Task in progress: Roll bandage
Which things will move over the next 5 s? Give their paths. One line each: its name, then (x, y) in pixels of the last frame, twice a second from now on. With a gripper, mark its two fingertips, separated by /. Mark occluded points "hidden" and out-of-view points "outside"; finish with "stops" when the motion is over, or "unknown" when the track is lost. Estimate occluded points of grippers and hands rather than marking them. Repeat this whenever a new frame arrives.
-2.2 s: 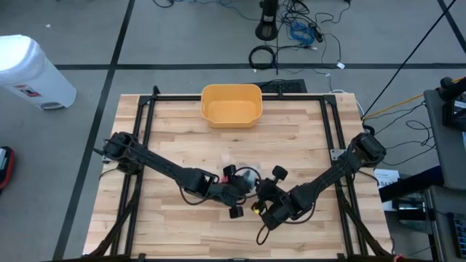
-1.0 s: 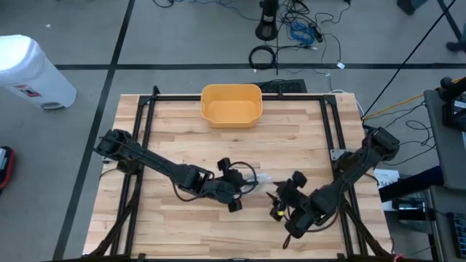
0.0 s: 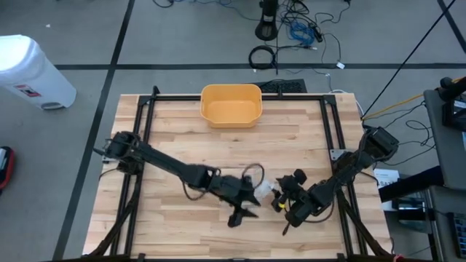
clear plastic zip bag: (246, 191) (240, 187) (234, 186) (231, 187) (229, 187) (231, 177) (232, 153) (229, 160) (231, 165) (233, 167) (234, 168)
red bandage roll: hidden (228, 193) (224, 192) (222, 192) (221, 193) (225, 186) (230, 159) (232, 162) (233, 166) (235, 168) (237, 170)
dark green bandage roll: hidden (234, 181) (230, 180) (227, 180) (226, 181) (226, 174) (224, 152) (227, 162) (227, 166) (228, 169) (230, 170)
robot's left gripper: (261, 205)/(258, 217) (244, 168)/(244, 179) (237, 160)/(235, 170) (239, 159)/(235, 168) (239, 164)/(234, 170) (236, 158)/(236, 158) (226, 141)/(226, 141) (229, 154)/(229, 154) (229, 158)/(229, 158) (228, 158)/(229, 166) (235, 159)/(235, 165)
robot's right gripper: (270, 187)/(276, 180) (260, 169)/(266, 161) (251, 167)/(254, 158) (245, 167)/(246, 157) (244, 163)/(245, 154) (248, 160)/(250, 153) (250, 164)/(253, 154) (242, 169)/(242, 156) (240, 163)/(240, 161) (242, 158)/(242, 158) (241, 164)/(241, 164)

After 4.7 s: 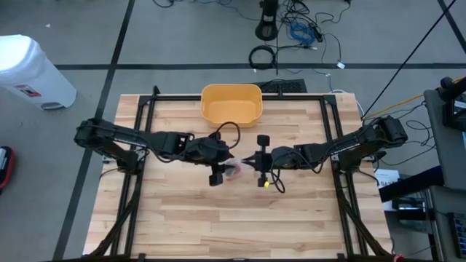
clear plastic zip bag: (234, 167) (233, 169) (231, 169) (231, 170) (231, 171) (228, 173) (221, 178) (219, 174) (220, 172) stops
red bandage roll: (235, 169) (239, 171) (238, 170) (237, 172) (237, 173) (232, 174) (221, 181) (215, 177) (216, 175) stops
dark green bandage roll: (229, 170) (231, 171) (229, 171) (229, 172) (229, 173) (225, 176) (216, 183) (211, 176) (211, 173) stops
robot's left gripper: (233, 157)/(234, 166) (235, 162)/(235, 162) (231, 163)/(231, 163) (232, 164)/(232, 164) (233, 164)/(233, 164) (232, 166)/(232, 166) (228, 168)/(228, 168) (224, 164)/(224, 164) (221, 160)/(221, 160) stops
robot's right gripper: (242, 160)/(242, 160) (241, 164)/(241, 164) (242, 170)/(241, 164) (237, 167)/(237, 158) (230, 167)/(230, 161) (232, 164)/(232, 163) (234, 165)/(234, 165) (238, 169)/(238, 169) (242, 174)/(242, 174) (245, 175)/(245, 171) (242, 170)/(243, 163)

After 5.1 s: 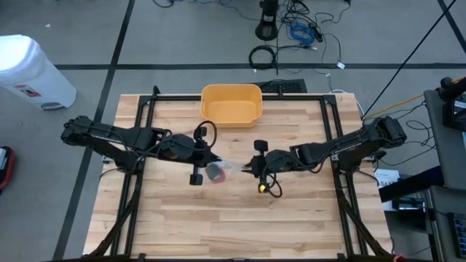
clear plastic zip bag: (221, 170) (229, 137) (235, 109) (233, 105) (230, 101) (227, 99) stops
red bandage roll: (218, 175) (233, 144) (244, 114) (239, 112) (234, 110) stops
dark green bandage roll: (213, 171) (223, 142) (231, 113) (227, 112) (223, 110) stops
robot's left gripper: (221, 158)/(221, 158) (222, 123)/(222, 123) (219, 94)/(219, 94) (218, 91)/(218, 91) (211, 81)/(215, 86) (211, 80)/(217, 91) (200, 113)/(202, 124) (196, 145)/(196, 152) (191, 149)/(192, 155) (186, 150)/(186, 155) (179, 149)/(179, 154)
robot's right gripper: (242, 170)/(242, 167) (244, 127)/(244, 127) (252, 98)/(252, 98) (248, 94)/(248, 94) (244, 92)/(246, 84) (247, 86)/(250, 76) (263, 111)/(263, 111) (272, 143)/(272, 143) (283, 146)/(283, 146) (287, 149)/(287, 149) (292, 150)/(292, 150)

